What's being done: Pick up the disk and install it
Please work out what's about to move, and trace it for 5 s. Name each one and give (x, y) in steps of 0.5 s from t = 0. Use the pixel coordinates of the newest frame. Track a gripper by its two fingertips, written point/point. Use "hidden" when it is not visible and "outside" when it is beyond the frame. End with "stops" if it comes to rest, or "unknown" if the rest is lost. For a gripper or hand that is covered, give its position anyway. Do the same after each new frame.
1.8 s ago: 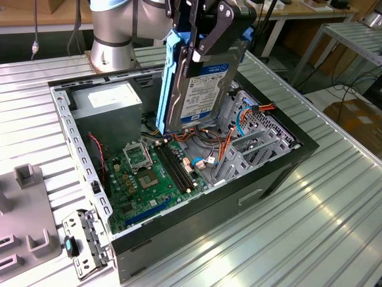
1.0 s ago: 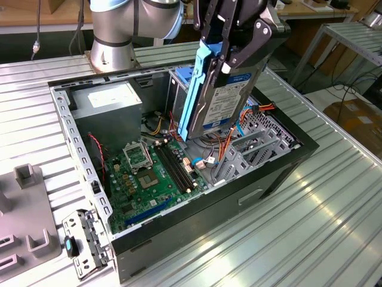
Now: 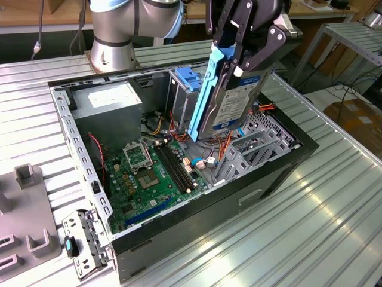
hard disk in blue caddy: (232, 92) (238, 95) (244, 98) (251, 100) (260, 99) (266, 101) (272, 104) (275, 106) stops
gripper: (219, 74)/(231, 87) (225, 76)/(237, 88) (232, 81)/(244, 93) (242, 83)/(253, 94) (253, 83)/(265, 94) (262, 85)/(273, 96) (267, 87)/(278, 98) (270, 89)/(281, 100) stops

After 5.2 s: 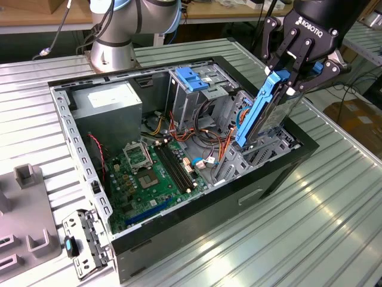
hard disk in blue caddy: (274, 106) (273, 106) (272, 107) (271, 108) (270, 110) (269, 111) (269, 113) (268, 113) (268, 114) (267, 114) (264, 120)
gripper: (268, 90)/(280, 101) (268, 90)/(279, 101) (266, 90)/(277, 101) (265, 92)/(275, 103) (263, 95)/(274, 105) (262, 98)/(272, 108) (262, 97)/(273, 108) (262, 98)/(272, 109) (261, 100)/(271, 110) stops

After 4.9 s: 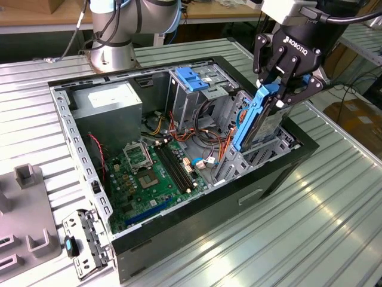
hard disk in blue caddy: (267, 114) (251, 143) (244, 155) stops
gripper: (260, 101)/(270, 112) (258, 98)/(273, 114) (257, 108)/(267, 118) (259, 115)/(262, 118) (262, 119)/(262, 120) (263, 122)/(263, 122) (261, 127)/(261, 127) (260, 130)/(260, 130) (258, 133)/(259, 133) stops

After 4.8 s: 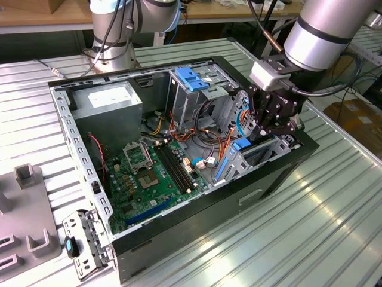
gripper: (257, 136)/(257, 136) (257, 137)/(257, 137) (255, 138)/(256, 139) (256, 136)/(257, 137) (258, 134)/(258, 134) (258, 134)/(258, 134) (258, 134)/(258, 134) (259, 133)/(259, 133) (261, 131)/(261, 132) (262, 130)/(262, 130) (264, 127)/(265, 127)

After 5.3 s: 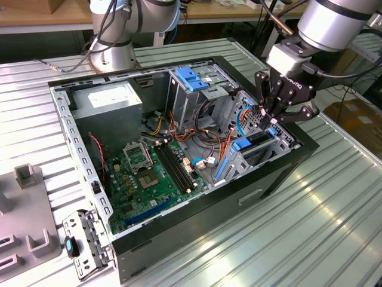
gripper: (265, 125)/(266, 125) (268, 120)/(268, 120) (269, 120)/(269, 120) (272, 118)/(273, 118) (275, 117)/(275, 117) (276, 116)/(276, 116) (277, 114)/(277, 114) stops

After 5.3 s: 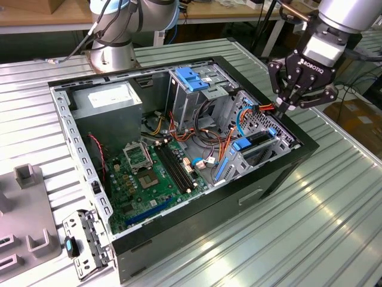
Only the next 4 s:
gripper: (279, 113)/(280, 113) (279, 113)/(280, 113) (280, 113)/(280, 113) (280, 113)/(280, 113) (280, 112)/(280, 112) (279, 104)/(283, 106) (279, 104)/(283, 106) (277, 104)/(284, 106) (275, 103)/(282, 105)

